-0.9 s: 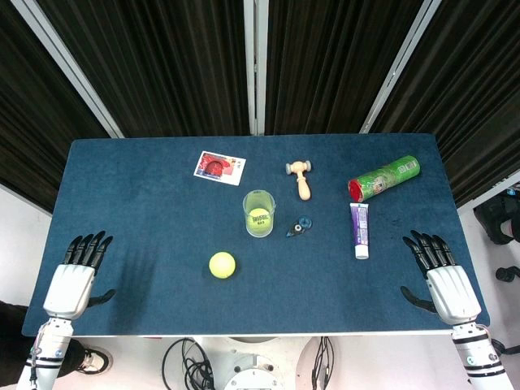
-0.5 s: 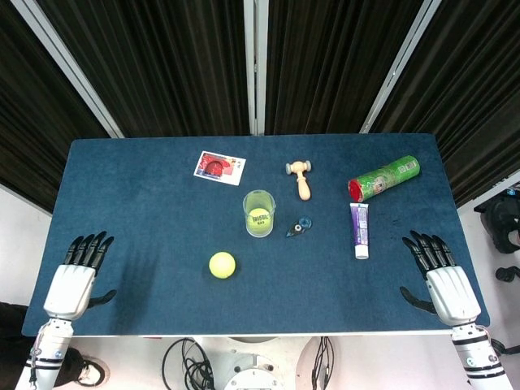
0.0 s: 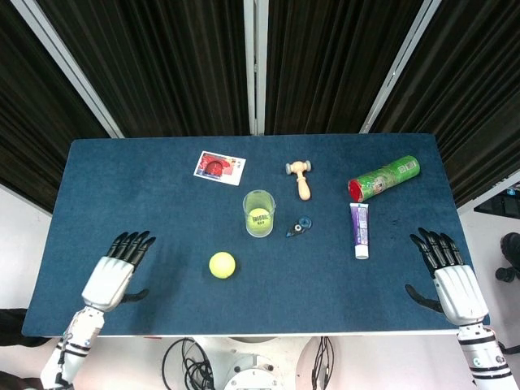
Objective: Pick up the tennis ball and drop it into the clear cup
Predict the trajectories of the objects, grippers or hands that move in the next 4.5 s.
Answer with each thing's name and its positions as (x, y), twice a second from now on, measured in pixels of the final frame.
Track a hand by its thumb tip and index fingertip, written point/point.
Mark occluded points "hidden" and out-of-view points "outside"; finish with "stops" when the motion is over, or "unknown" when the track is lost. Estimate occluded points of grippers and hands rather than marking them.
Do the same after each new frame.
yellow tennis ball: (222, 265) (222, 265) (222, 265) (223, 264) (220, 235) (244, 212) (259, 204) (258, 203) (258, 209) (258, 209)
left robot hand: (149, 290)/(155, 237) (201, 285)/(221, 237) (213, 283)/(233, 247) (220, 280)/(235, 252) (222, 250)/(231, 222) (246, 227)/(254, 198) (260, 219)/(271, 186) (253, 215)/(271, 174) (217, 236)/(232, 188) (132, 284)/(136, 232)
right robot hand: (406, 285)/(410, 235) (409, 285)/(415, 235) (411, 284)/(417, 234) (412, 284)/(418, 233) (412, 284)/(419, 233) (412, 284)/(420, 234) (414, 284)/(421, 233) (415, 283)/(423, 231) (415, 283)/(422, 232) (409, 287)/(415, 236)

